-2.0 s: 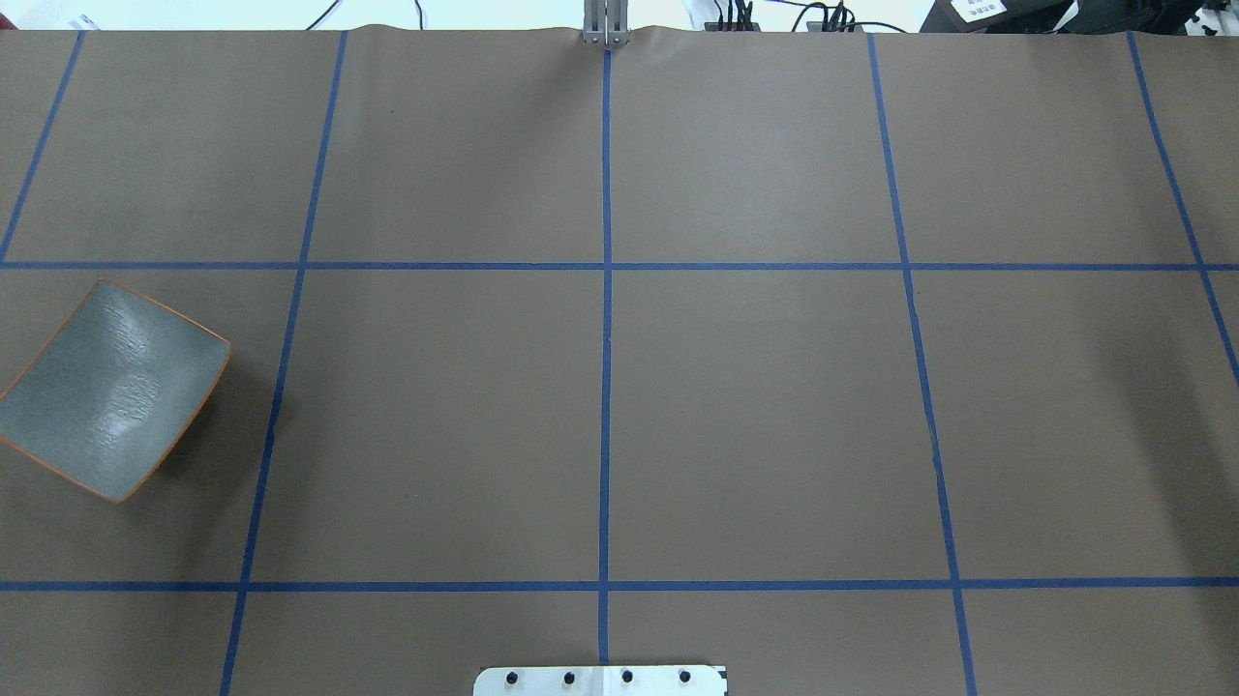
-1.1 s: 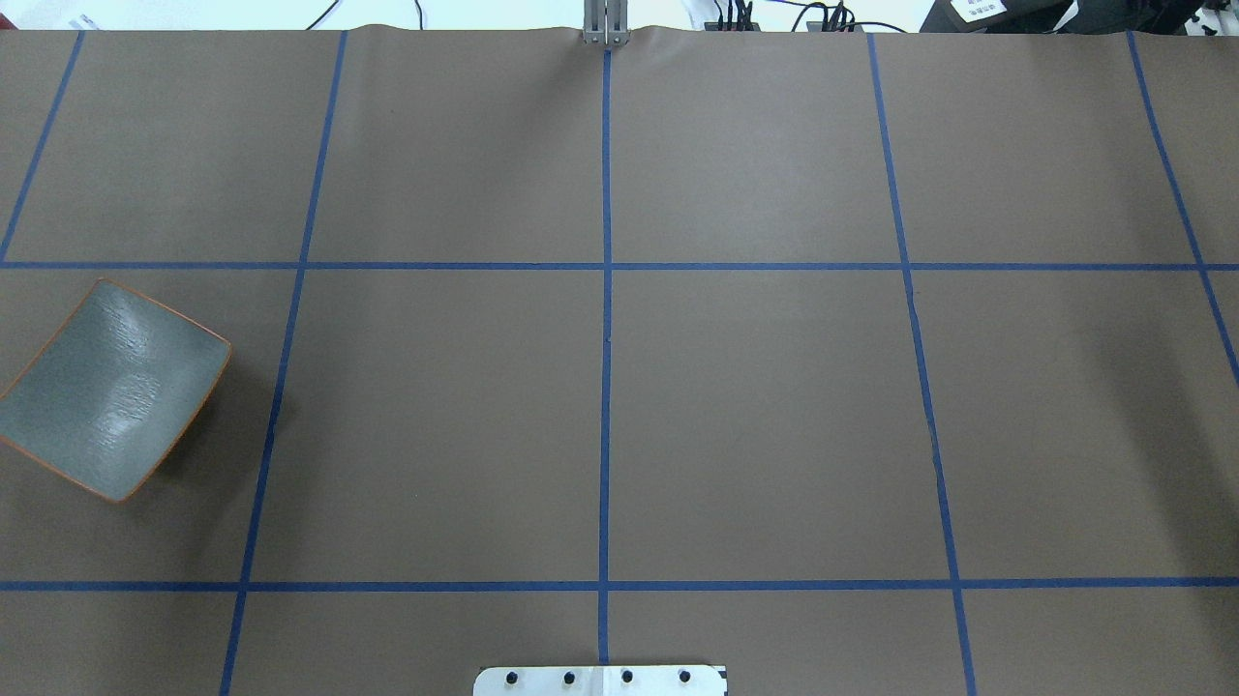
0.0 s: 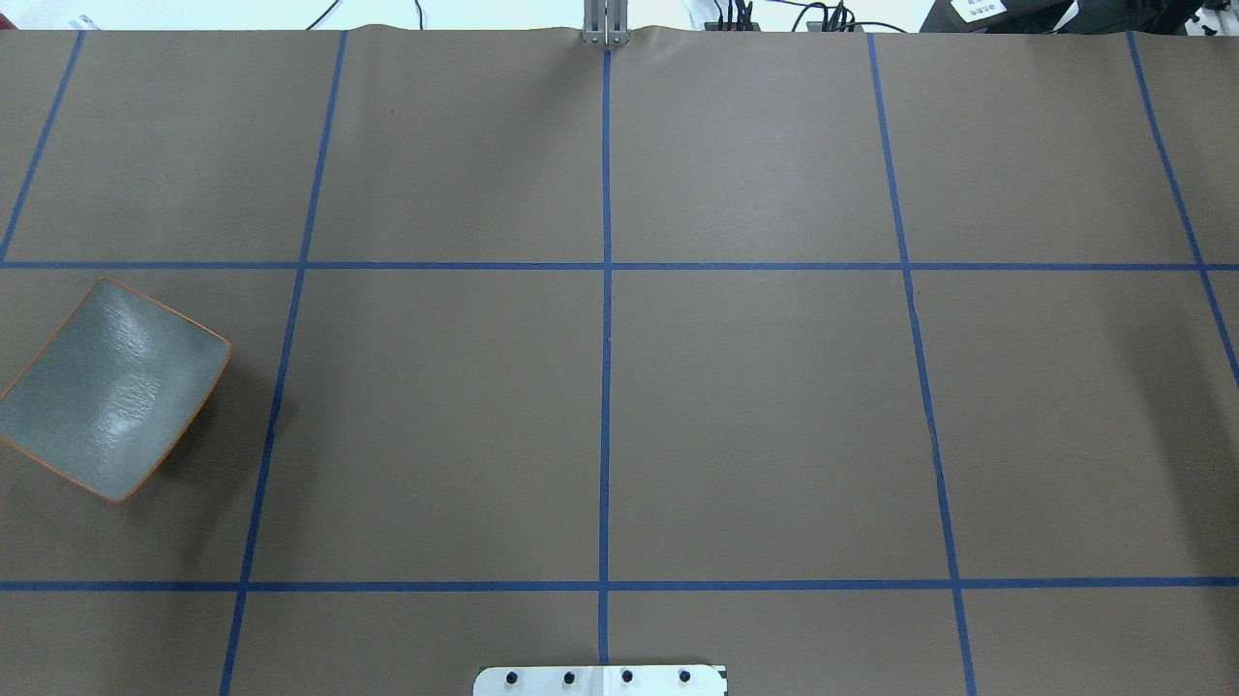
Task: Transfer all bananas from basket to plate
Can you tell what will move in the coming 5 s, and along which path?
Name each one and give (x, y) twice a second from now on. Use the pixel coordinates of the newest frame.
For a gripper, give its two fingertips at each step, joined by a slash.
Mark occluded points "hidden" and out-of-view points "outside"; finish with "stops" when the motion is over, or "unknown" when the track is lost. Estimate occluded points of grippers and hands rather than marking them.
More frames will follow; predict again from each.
yellow banana: hidden hidden hidden hidden hidden hidden (1222, 184) (1188, 167) (1034, 145) (845, 148) (689, 186)
robot's left gripper: outside outside outside outside outside outside outside outside (47, 147)/(108, 164) (229, 163)/(287, 135) (387, 162)/(437, 93)
robot's right gripper: outside outside outside outside outside outside outside (1231, 167)/outside (1021, 126)/(1050, 127) (834, 134)/(864, 140) (666, 179)/(699, 186)

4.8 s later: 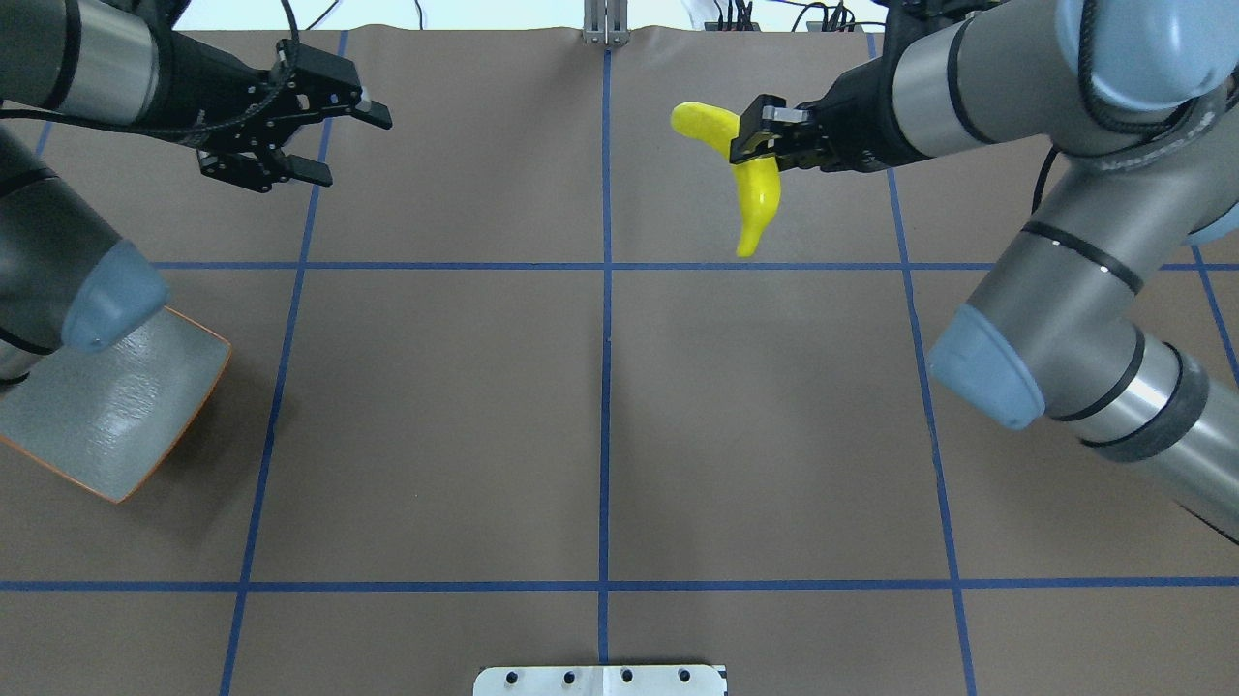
yellow banana: (741, 170) (621, 206) (587, 214) (568, 218) (563, 224) (561, 226) (543, 234) (418, 256) (225, 297) (117, 345) (99, 358)
robot's left gripper: (326, 171)/(381, 120) (435, 149)/(474, 61) (502, 192)/(533, 100) (536, 238)/(570, 150) (541, 229)/(573, 142) (558, 197)/(572, 159) (549, 194)/(561, 160) (447, 232)/(460, 201) (241, 275)/(260, 254) (127, 336)/(150, 325) (94, 343)/(134, 331)
robot's right gripper: (732, 156)/(764, 163) (607, 202)/(640, 210) (564, 201)/(599, 211) (558, 197)/(593, 207) (553, 208)/(588, 216) (550, 210)/(591, 220) (556, 207)/(633, 223) (685, 206)/(757, 216) (858, 235)/(925, 231) (1023, 277)/(1088, 258) (1138, 297)/(1198, 269)

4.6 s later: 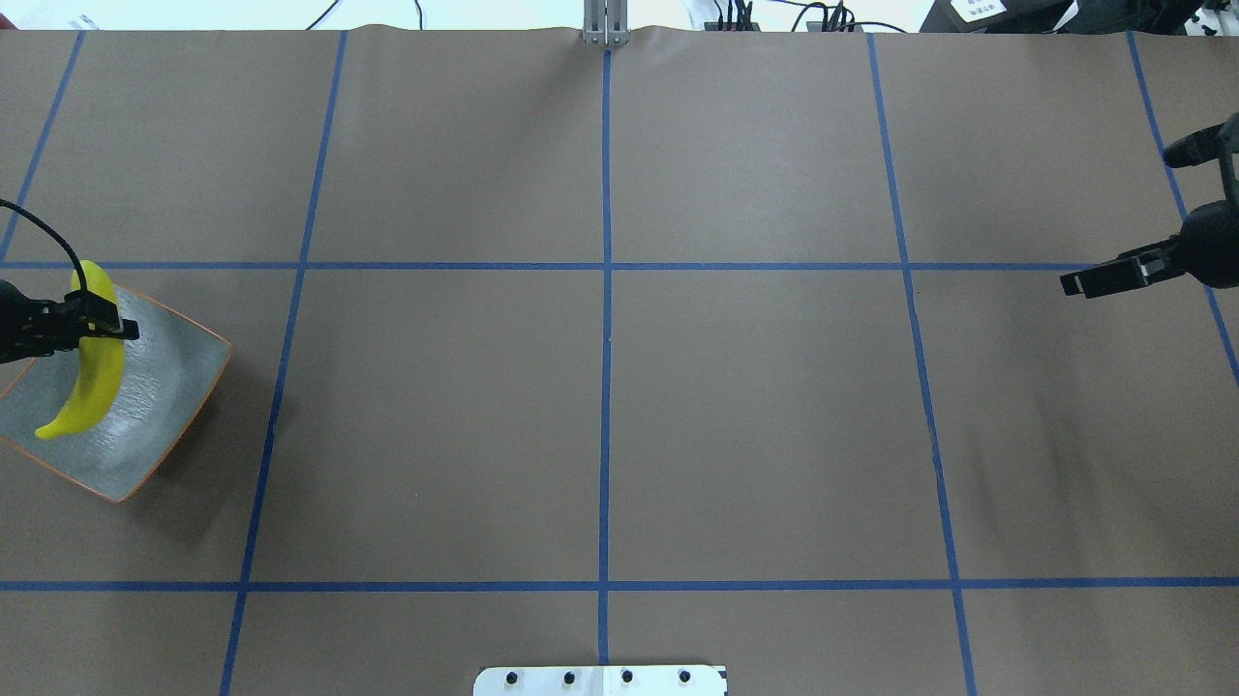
yellow banana: (91, 358) (102, 358) (112, 359) stops
robot's left gripper: (114, 340)/(138, 331) (89, 341)/(134, 329) (63, 341)/(125, 327) (63, 336)/(124, 322) (67, 331)/(128, 318) (73, 329)/(133, 317) (74, 329)/(134, 316) (72, 329)/(132, 316) (72, 329)/(133, 316) (75, 328)/(135, 315) (100, 310)/(159, 298)
robot's right gripper: (1062, 285)/(1125, 262) (1158, 300)/(1216, 272) outside outside outside outside outside outside outside outside outside

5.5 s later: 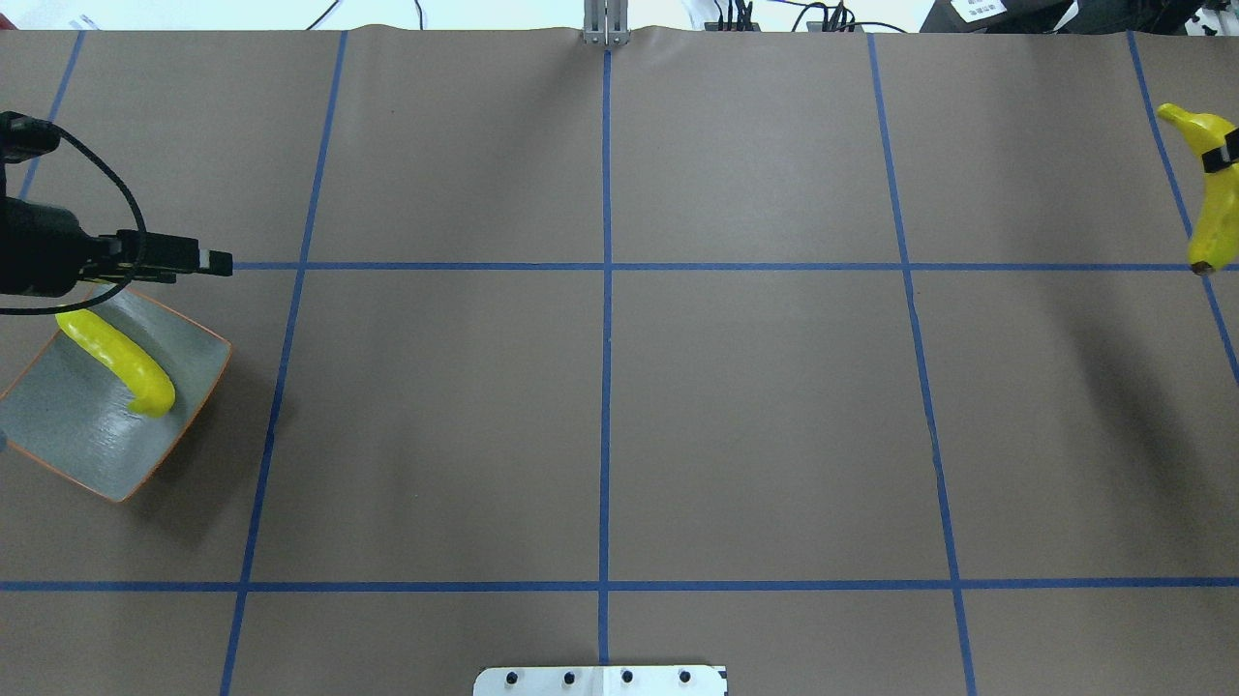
yellow banana with dark tip: (1214, 186) (1025, 161) (836, 167) (670, 198) (592, 226) (559, 240) (542, 245) (534, 247) (503, 252) (366, 267) (158, 318)
robot's left gripper: (175, 274)/(228, 267) (274, 243)/(323, 230) (389, 236)/(438, 210) (463, 292)/(516, 271) (475, 307)/(528, 288) (477, 310)/(530, 292) (490, 310)/(531, 296) (503, 308)/(525, 301) (481, 312)/(503, 305) (341, 323)/(361, 314) (132, 375)/(154, 357)
robot's right gripper: (1204, 164)/(1233, 160) (1018, 137)/(1047, 142) (824, 139)/(855, 150) (666, 165)/(700, 178) (596, 201)/(632, 211) (559, 213)/(596, 223) (545, 220)/(583, 229) (540, 222)/(578, 232) (529, 200)/(611, 221) (682, 168)/(760, 188) (863, 180)/(937, 184)

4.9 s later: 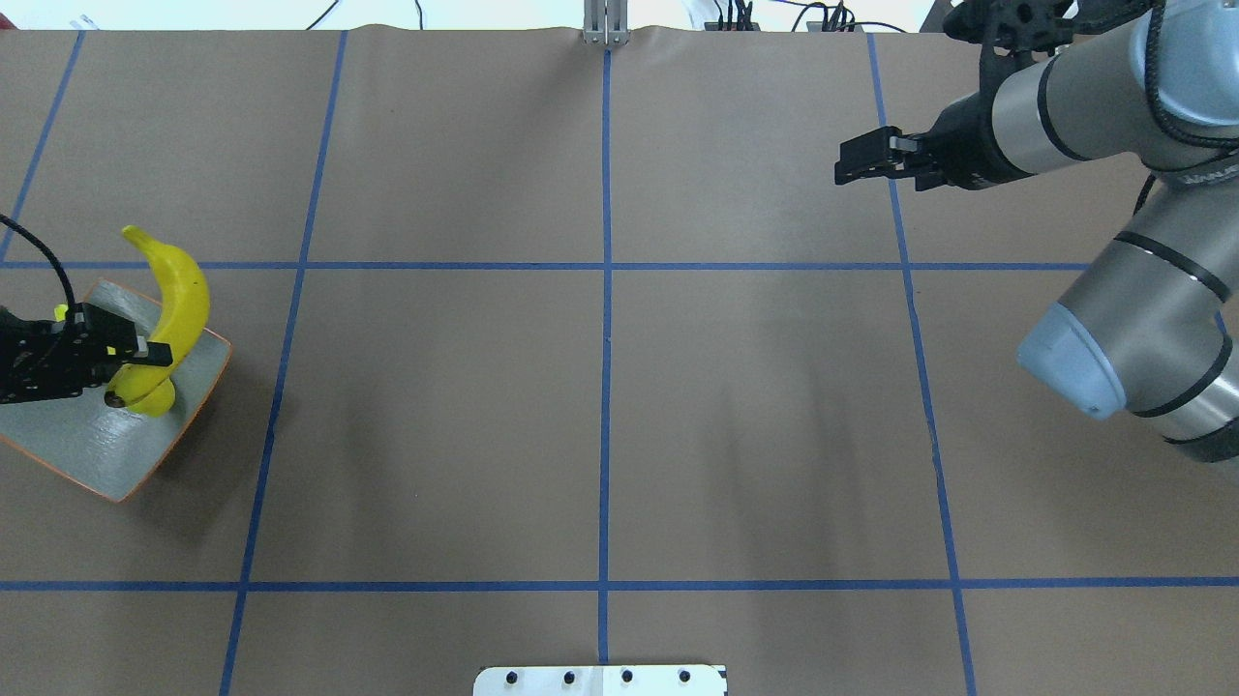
yellow banana: (118, 360) (118, 360) (118, 360) (113, 369) (105, 384) (99, 389) stops
yellow banana with dark tip: (168, 317) (101, 320) (115, 321) (130, 341) (132, 369) (126, 369) stops
robot's left gripper: (155, 370)/(176, 354) (103, 370)/(119, 342) (134, 362)/(149, 332) (135, 372)/(154, 341) (113, 392)/(148, 340) (112, 366)/(161, 305) (140, 340)/(191, 288) (155, 341)/(206, 290) (160, 343)/(212, 293) stops
robot's right gripper: (841, 177)/(915, 183) (952, 189)/(1023, 186) (973, 189)/(1044, 186) (978, 187)/(1050, 183) (982, 185)/(1054, 182) (1113, 194)/(1183, 182) outside outside outside outside outside

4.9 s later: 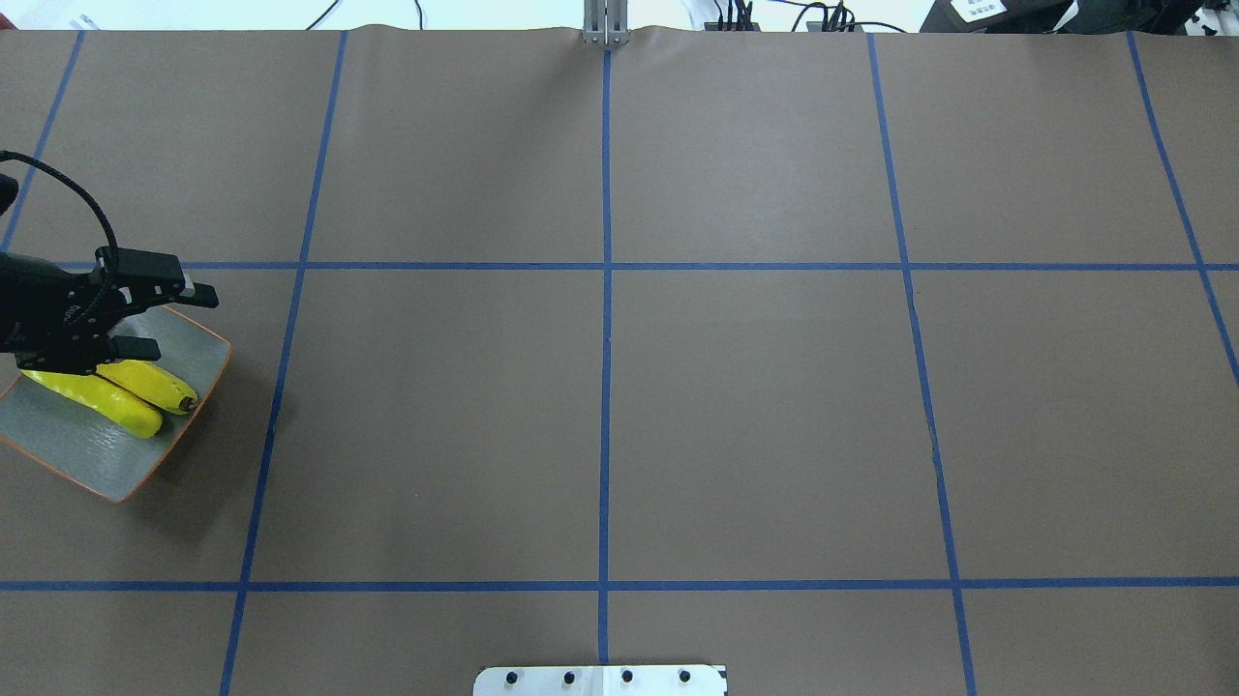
yellow banana with curved stem: hidden hidden hidden hidden hidden hidden hidden (1181, 124) (994, 94) (840, 142) (692, 205)
robot's left gripper: (162, 347)/(215, 300) (162, 346)/(215, 300) (164, 345)/(217, 298) (164, 344)/(218, 298) (163, 341)/(216, 295) (168, 337)/(221, 291) (228, 297)/(276, 253) (330, 276)/(379, 235) (408, 286)/(459, 244) (472, 271)/(518, 204) (494, 274)/(537, 199)
robot's right gripper: outside outside outside outside outside outside outside (1229, 163)/outside (986, 103)/(1011, 104) (701, 162)/(732, 162) (572, 238)/(606, 236)

